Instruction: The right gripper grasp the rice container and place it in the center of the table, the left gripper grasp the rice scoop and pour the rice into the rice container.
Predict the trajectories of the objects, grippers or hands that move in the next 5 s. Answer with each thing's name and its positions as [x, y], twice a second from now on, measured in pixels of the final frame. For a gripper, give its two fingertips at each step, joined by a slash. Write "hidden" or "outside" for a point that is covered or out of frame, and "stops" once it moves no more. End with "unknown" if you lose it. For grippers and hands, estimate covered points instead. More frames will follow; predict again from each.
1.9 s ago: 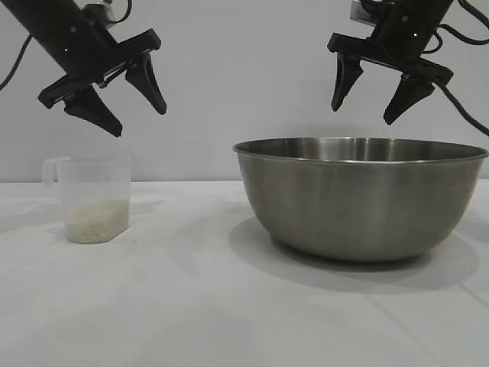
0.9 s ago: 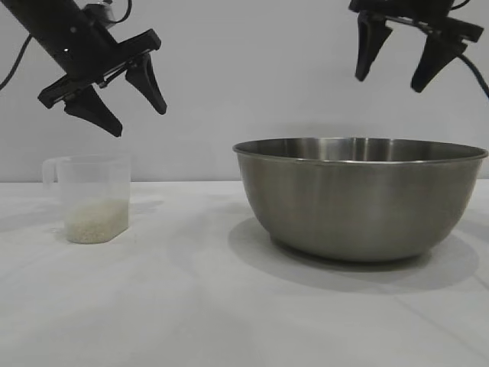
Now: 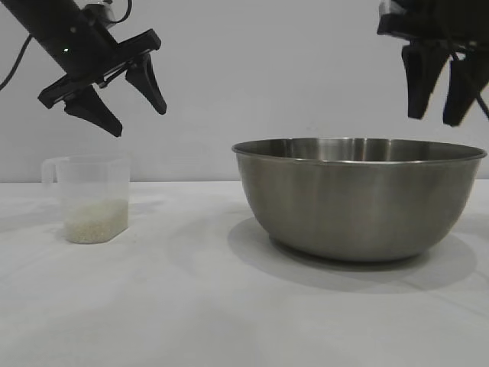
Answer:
large steel bowl: [360, 194] [360, 194] [361, 194] [306, 186] [262, 196] stops
right gripper: [415, 117]/[451, 124] [435, 163]/[481, 168] [445, 189]/[465, 191] [393, 185]/[402, 186] [355, 192]/[363, 193] [319, 188]/[370, 202] [308, 128]/[367, 140] outside outside outside outside

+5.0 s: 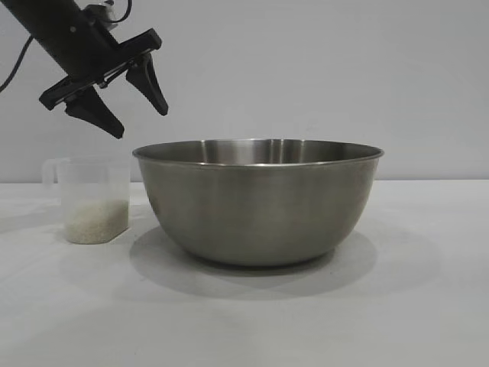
left gripper: [121, 135]/[165, 112] [122, 136]/[167, 113] [122, 136]/[167, 113] [122, 136]/[167, 113] [117, 134]/[162, 113] [76, 92]/[123, 76] [6, 41]/[38, 34] outside outside outside outside

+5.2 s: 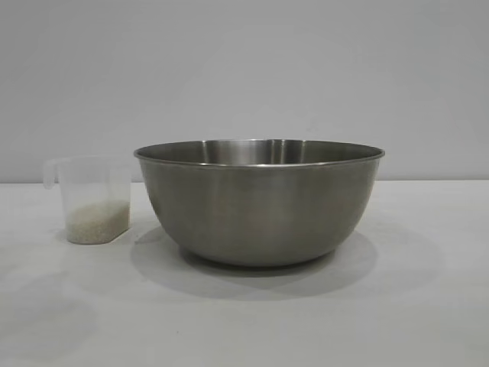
clear plastic measuring cup: [92, 196] [92, 196] [92, 196] [92, 196] [94, 196] [101, 195] [107, 191] [124, 130] [165, 96] [207, 63] [225, 76]
left gripper: outside [1, 131]/[13, 154] [29, 154]/[39, 172] [48, 182]/[52, 161] [61, 182]/[70, 166] [76, 174]/[85, 166] [90, 163]/[97, 161] [109, 101]/[115, 100] [157, 58]/[161, 54] [206, 14]/[208, 9] [231, 30]/[241, 18]

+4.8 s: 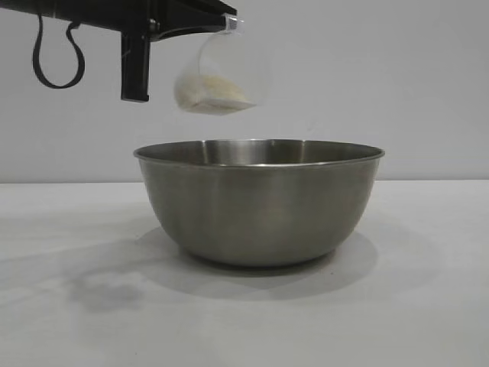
clear plastic measuring cup: [222, 71] [230, 87] [228, 84] [226, 73] [215, 62] [187, 49] [160, 37] [100, 105] [75, 172] [77, 195] [79, 195]
left gripper: [227, 25]/[235, 13] [241, 39]/[252, 29] [243, 42]/[254, 33] [244, 36]/[256, 27] [230, 29]/[242, 20] [193, 20]/[202, 15] [156, 11]/[162, 10] [98, 76]/[105, 76] [74, 141]/[80, 141] [71, 168]/[77, 167] [47, 172]/[58, 162]

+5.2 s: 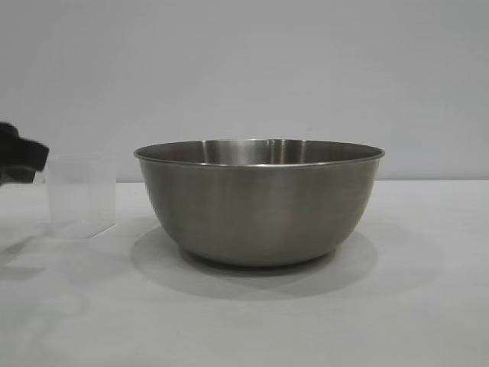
left gripper: [34, 173]/[47, 158] [29, 38]/[39, 81] [0, 11]/[31, 44] outside outside outside outside outside outside outside outside

